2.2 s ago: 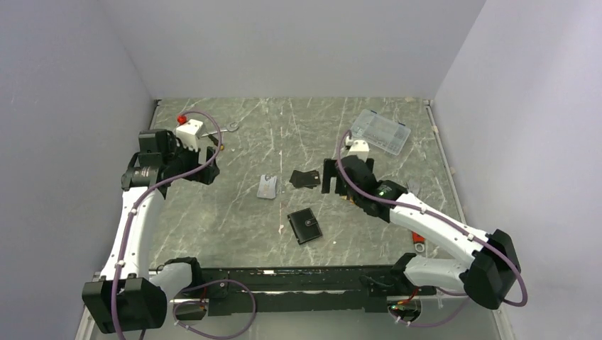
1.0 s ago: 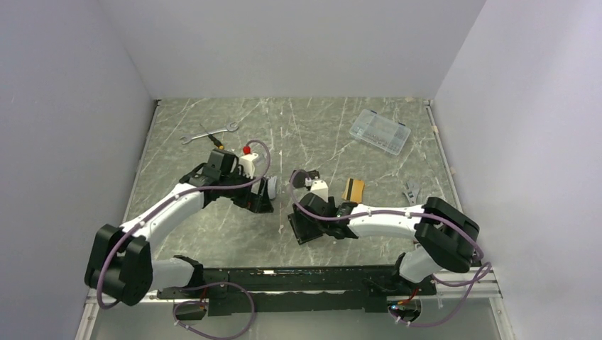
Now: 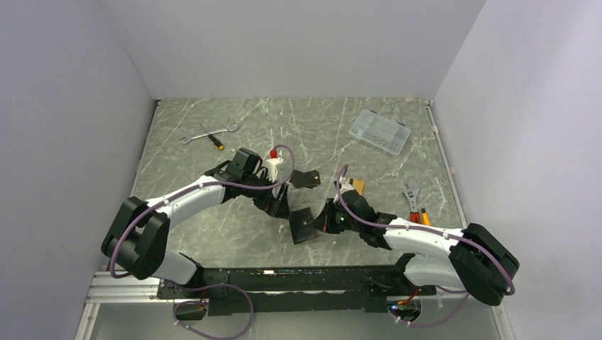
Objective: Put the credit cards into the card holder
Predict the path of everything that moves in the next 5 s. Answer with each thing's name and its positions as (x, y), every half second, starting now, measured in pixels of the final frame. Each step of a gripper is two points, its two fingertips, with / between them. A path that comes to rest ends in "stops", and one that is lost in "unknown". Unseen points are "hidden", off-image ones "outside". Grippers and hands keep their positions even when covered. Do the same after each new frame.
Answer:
black card holder: (302, 225) (306, 215) (300, 202) (292, 194) (284, 186) (285, 186) (283, 184) (282, 183) (279, 187) (276, 189) (272, 184)
robot's left gripper: (278, 206)/(291, 216) (280, 209)/(292, 217) (281, 204)/(290, 210) (281, 196)/(287, 199) (281, 189)/(281, 190) (280, 189)/(280, 189) (279, 188)/(279, 188) (278, 187)/(278, 189) (277, 187)/(276, 190) (276, 185)/(276, 186) (271, 180)/(271, 181)
robot's right gripper: (312, 224)/(312, 224) (313, 215)/(313, 215) (309, 203)/(309, 203) (297, 191)/(298, 191) (295, 187)/(295, 187) (298, 187)/(298, 187) (295, 194)/(302, 192) (286, 195)/(287, 195) (286, 199)/(286, 199) (283, 200)/(283, 200) (289, 181)/(301, 180)

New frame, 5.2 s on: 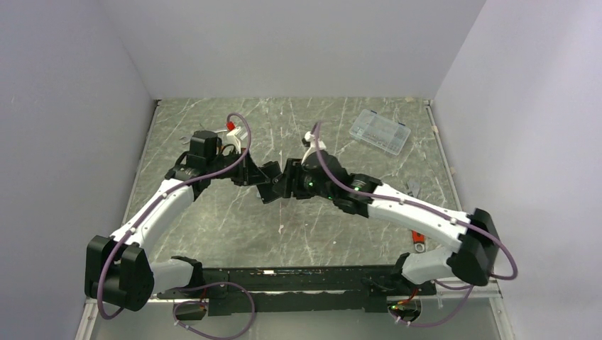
robot's right gripper: (275, 187)/(288, 186) (273, 184)/(288, 185) (273, 183)/(283, 184) (274, 182)/(287, 185) (282, 175)/(295, 180) (278, 179)/(289, 184) (270, 182)/(281, 186) (272, 181)/(273, 181) (276, 184)/(276, 184) (301, 189)/(301, 189) (272, 191)/(291, 189)

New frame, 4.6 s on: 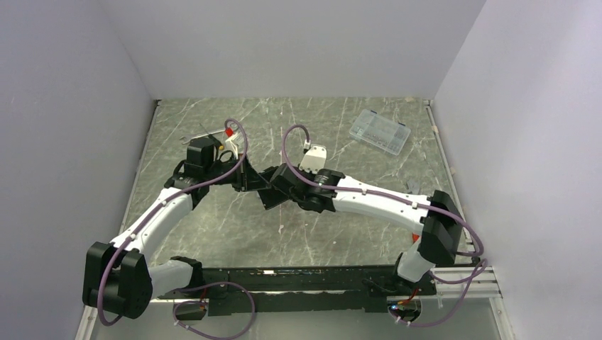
black card holder: (272, 188) (270, 186) (269, 185) (269, 183) (271, 182) (273, 186) (274, 186) (279, 199) (281, 207) (282, 204) (281, 195)
robot's left gripper: (270, 185)/(270, 185) (269, 183)/(270, 183) (271, 179)/(271, 180) (271, 179)/(271, 179) (271, 179)/(271, 179) (272, 183)/(272, 183) (272, 183)/(272, 184) (280, 200)/(280, 201) (279, 204)/(279, 206) (279, 203)/(278, 206) (278, 195)/(276, 205)
robot's right gripper: (300, 189)/(301, 189) (270, 193)/(289, 189) (272, 187)/(286, 183) (275, 181)/(280, 179) (282, 180)/(282, 179) (298, 175)/(304, 173) (289, 197)/(307, 182) (296, 174)/(312, 155) (288, 197)/(294, 183) (285, 191)/(285, 191) (290, 178)/(290, 177)

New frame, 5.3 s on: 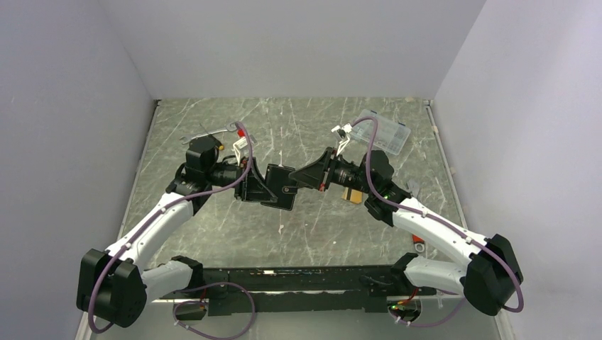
black card holder: (279, 187) (275, 181) (270, 174) stops
robot's left gripper: (278, 197)/(277, 199) (270, 185)/(271, 185) stops
robot's right gripper: (290, 174)/(291, 173) (296, 158)/(310, 157) (279, 176)/(293, 173) (272, 178)/(287, 175) (270, 171)/(279, 170) (271, 174)/(280, 172) (274, 177)/(279, 176) (281, 173)/(282, 173) (292, 175)/(301, 173) (291, 179)/(312, 167) (286, 181)/(303, 166)

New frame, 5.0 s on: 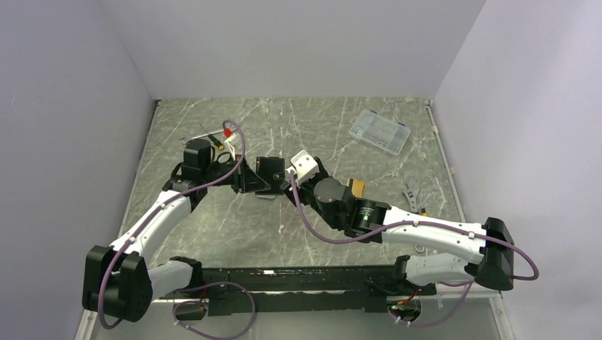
robot's right gripper: (286, 180)/(303, 166) (286, 184)/(304, 168) (285, 186)/(302, 169) (277, 191)/(291, 173) (275, 184)/(288, 167) (277, 176)/(286, 165) (279, 170)/(279, 169) (279, 166)/(279, 166) (290, 156)/(290, 156) (285, 169)/(305, 158) (272, 187)/(286, 174)

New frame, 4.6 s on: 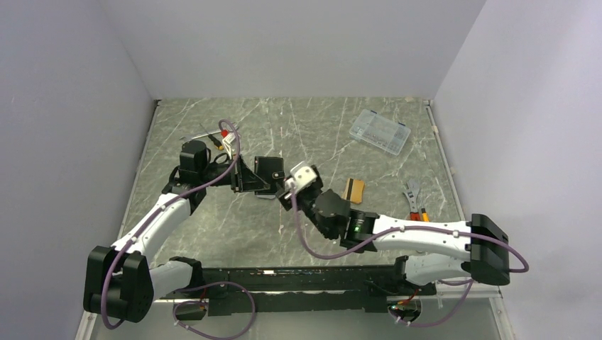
black card holder: (269, 176) (267, 173) (266, 172) (265, 172) (264, 170) (263, 166) (262, 165) (266, 171) (271, 178) (289, 205) (296, 220)
robot's left gripper: (269, 186)/(269, 186) (269, 185)/(269, 185) (269, 183)/(269, 183) (268, 183)/(269, 183) (269, 180)/(269, 180) (269, 178)/(269, 178) (268, 175)/(269, 175) (271, 184)/(272, 184) (272, 191)/(272, 191) (290, 217)/(291, 217) (290, 230)/(299, 231)
robot's right gripper: (278, 182)/(296, 168) (272, 185)/(284, 173) (275, 173)/(285, 165) (271, 174)/(276, 170) (270, 170)/(270, 170) (271, 165)/(271, 165) (271, 161)/(272, 161) (280, 150)/(280, 150) (297, 144)/(304, 144) (321, 173)/(333, 173) (333, 184)/(345, 185)

